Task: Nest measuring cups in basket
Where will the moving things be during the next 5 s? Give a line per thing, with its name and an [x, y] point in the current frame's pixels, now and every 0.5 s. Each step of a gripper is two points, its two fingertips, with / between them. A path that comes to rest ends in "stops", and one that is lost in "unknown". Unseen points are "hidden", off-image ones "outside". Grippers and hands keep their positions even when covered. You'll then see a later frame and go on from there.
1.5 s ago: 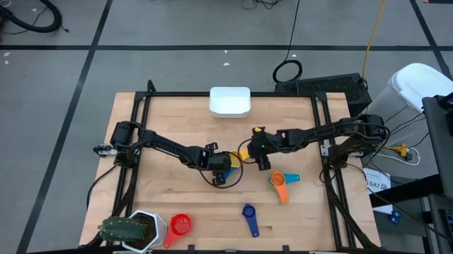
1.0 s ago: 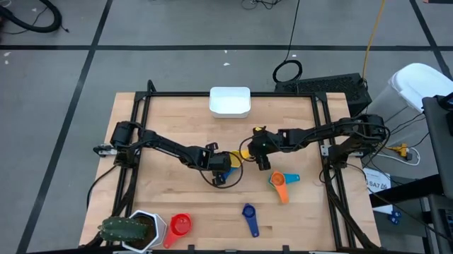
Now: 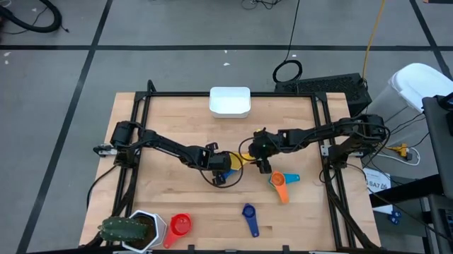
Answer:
yellow measuring cup: [240, 159] [241, 171] [241, 183] [242, 193] [242, 193] [242, 193] [242, 193] [242, 193] [242, 191] [241, 185] [239, 182]
light blue measuring cup: [231, 167] [238, 176] [245, 185] [250, 192] [250, 192] [250, 192] [250, 192] [250, 192] [250, 191] [248, 186] [246, 183]
robot's left gripper: [222, 163]/[223, 169] [222, 163]/[223, 169] [222, 163]/[223, 168] [222, 164]/[223, 169] [219, 163]/[219, 168] [218, 186]/[218, 192] [222, 199]/[221, 205] [221, 200]/[220, 206] [222, 198]/[221, 204] [225, 183]/[225, 188] [224, 182]/[224, 188]
robot's right gripper: [249, 163]/[248, 152] [250, 161]/[249, 154] [249, 158]/[249, 155] [250, 158]/[249, 155] [253, 154]/[253, 146] [261, 176]/[259, 168] [260, 199]/[258, 192] [265, 202]/[264, 195] [263, 199]/[262, 192] [259, 191]/[258, 184] [255, 190]/[253, 183]

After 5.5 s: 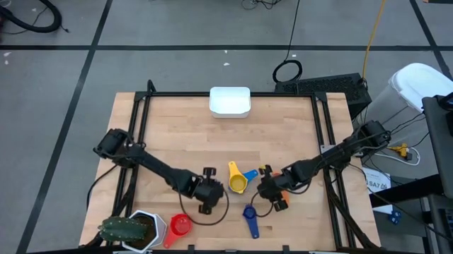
robot's left gripper: [219, 188]/[218, 194] [225, 166]/[224, 171] [218, 174]/[217, 180] [224, 169]/[223, 174] [225, 169]/[223, 175] [239, 167]/[236, 172] [232, 164]/[229, 169] [230, 154]/[229, 160] [222, 165]/[221, 171] [207, 184]/[207, 190] [185, 203]/[185, 210]
robot's right gripper: [262, 196]/[259, 190] [253, 183]/[251, 176] [256, 187]/[254, 179] [259, 189]/[256, 182] [259, 189]/[256, 182] [254, 183]/[252, 177] [252, 183]/[250, 176] [253, 182]/[251, 176] [260, 176]/[258, 169] [268, 183]/[266, 175] [269, 182]/[268, 174]

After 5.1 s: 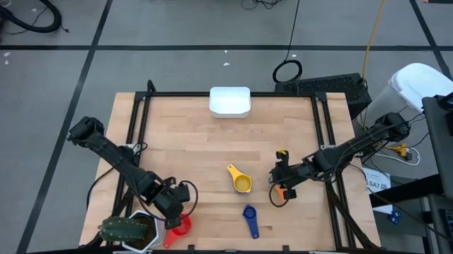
red measuring cup: [178, 229] [178, 229] [178, 229] [178, 229] [182, 221] [188, 209] [197, 196] [215, 182] stops
robot's left gripper: [181, 205]/[182, 211] [178, 213]/[180, 224] [179, 207]/[181, 219] [181, 205]/[182, 215] [181, 208]/[181, 218] [188, 195]/[189, 205] [207, 179]/[208, 188] [223, 163]/[223, 173] [229, 168]/[229, 177] [234, 183]/[229, 192] [236, 183]/[231, 192]
robot's right gripper: [270, 181]/[269, 173] [272, 177]/[271, 170] [272, 177]/[271, 170] [271, 177]/[271, 169] [272, 177]/[271, 169] [272, 176]/[271, 168] [271, 176]/[270, 169] [271, 176]/[270, 169] [268, 173]/[268, 165] [267, 171]/[267, 164] [264, 172]/[264, 164]

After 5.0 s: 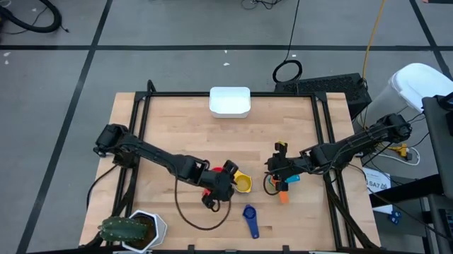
yellow measuring cup: [241, 180] [241, 180] [241, 180] [241, 180] [243, 177] [249, 168] [244, 151] [226, 143] [224, 150] hidden hidden
robot's left gripper: [236, 183]/[231, 192] [237, 183]/[231, 192] [242, 190]/[236, 198] [243, 186]/[238, 194] [241, 190]/[240, 191] [242, 182]/[242, 183] [253, 158]/[253, 158] [231, 155]/[231, 155] [231, 162]/[231, 163] [224, 176]/[224, 176] [225, 182]/[225, 183]
robot's right gripper: [264, 172]/[264, 164] [268, 171]/[268, 164] [274, 170]/[274, 163] [279, 171]/[280, 164] [280, 174]/[280, 167] [279, 174]/[280, 167] [279, 174]/[280, 167] [279, 174]/[279, 167] [278, 175]/[278, 169] [278, 175]/[278, 169] [275, 177]/[274, 170]

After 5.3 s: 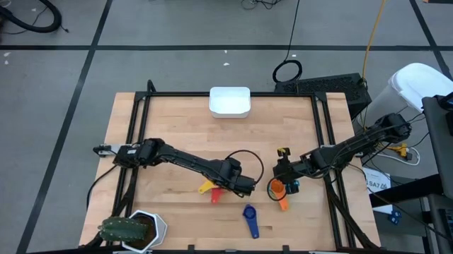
robot's left gripper: [225, 180]/[227, 181] [225, 175]/[231, 180] [209, 179]/[210, 187] [192, 181]/[192, 188] [189, 178]/[191, 185] [193, 176]/[196, 182] [196, 179]/[199, 186] [195, 181]/[198, 187] [201, 185]/[204, 192] [202, 183]/[205, 190] [203, 182]/[206, 189]
robot's right gripper: [274, 176]/[273, 169] [274, 176]/[273, 169] [268, 170]/[270, 164] [269, 178]/[272, 172] [268, 177]/[271, 171] [268, 177]/[270, 172] [267, 178]/[269, 172] [267, 178]/[269, 172] [263, 182]/[265, 175] [250, 188]/[250, 180] [236, 198]/[235, 191]

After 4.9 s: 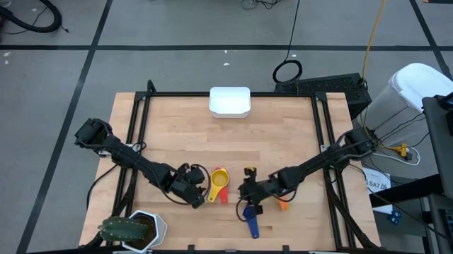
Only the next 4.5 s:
robot's left gripper: [203, 183]/[205, 189] [204, 183]/[207, 190] [205, 189]/[209, 195] [207, 190]/[210, 196] [214, 186]/[217, 193] [212, 189]/[216, 195] [219, 191]/[221, 199] [229, 188]/[231, 196] [232, 184]/[234, 193] [234, 184]/[235, 193]
robot's right gripper: [239, 197]/[238, 189] [232, 194]/[232, 193] [232, 192]/[232, 192] [232, 190]/[232, 190] [227, 192]/[227, 192] [232, 191]/[232, 191] [251, 178]/[251, 178] [271, 175]/[271, 175] [282, 176]/[282, 176] [291, 180]/[291, 180]

